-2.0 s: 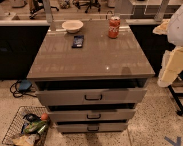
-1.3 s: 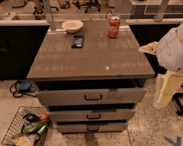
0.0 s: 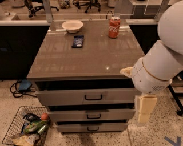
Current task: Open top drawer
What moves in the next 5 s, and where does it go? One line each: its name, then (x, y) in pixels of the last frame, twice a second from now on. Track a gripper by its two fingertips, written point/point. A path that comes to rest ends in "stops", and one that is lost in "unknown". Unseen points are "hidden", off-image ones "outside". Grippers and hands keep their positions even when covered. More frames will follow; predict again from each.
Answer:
grey top drawer: (92, 94) (92, 94) (92, 94) (92, 94) (92, 94) (92, 94) (92, 94) (92, 94) (92, 94) (92, 96) (92, 98)
robot gripper with yellow fingers: (120, 72)/(141, 125) (115, 79)/(132, 129) (111, 86)/(124, 134) (106, 91)/(115, 138) (100, 94)/(106, 138) (99, 94)/(104, 137) (96, 95)/(100, 133) (94, 96)/(97, 130) (94, 99)/(96, 126) (94, 102)/(95, 121) (93, 108)/(93, 113)

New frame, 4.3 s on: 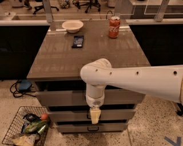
grey top drawer: (92, 95) (92, 97) stops
robot gripper with yellow fingers: (94, 100)/(95, 123) (94, 106)/(94, 116) (93, 109)/(93, 114) stops

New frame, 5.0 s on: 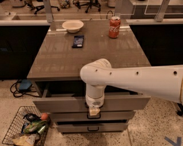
grey top drawer: (92, 99) (92, 99) (92, 99) (92, 98) (92, 96) (92, 95) (92, 95) (92, 96) (92, 98) (92, 100) (92, 100)
robot gripper with yellow fingers: (93, 109)/(93, 114) (93, 109)/(93, 114) (93, 106)/(94, 117) (94, 102)/(95, 122) (94, 98)/(97, 126) (94, 95)/(98, 128) (95, 96)/(98, 125) (95, 101)/(96, 118) (95, 106)/(96, 115) (95, 109)/(96, 112) (96, 110)/(96, 112)

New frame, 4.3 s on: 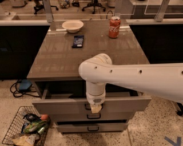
grey top drawer: (92, 100) (92, 100) (92, 101) (92, 102) (92, 103) stops
robot gripper with yellow fingers: (95, 109)/(96, 112) (96, 109)/(96, 112) (96, 110)/(96, 113) (96, 112)/(97, 114) (96, 115)/(96, 117) (93, 117)/(93, 120) (93, 118)/(93, 121) (100, 111)/(100, 113) (108, 101)/(108, 104) (111, 101)/(111, 103) (113, 103)/(114, 106)

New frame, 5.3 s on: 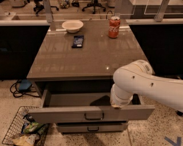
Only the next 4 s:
grey top drawer: (92, 105) (92, 107) (92, 110) (93, 112) (93, 112) (93, 115) (93, 116) stops
robot gripper with yellow fingers: (114, 106)/(115, 108) (115, 111)/(116, 113) (116, 115)/(117, 117) (116, 118)/(117, 121) (115, 119)/(116, 121) (114, 120)/(114, 123) (113, 121)/(113, 124) (113, 121)/(113, 124) (113, 119)/(114, 126)

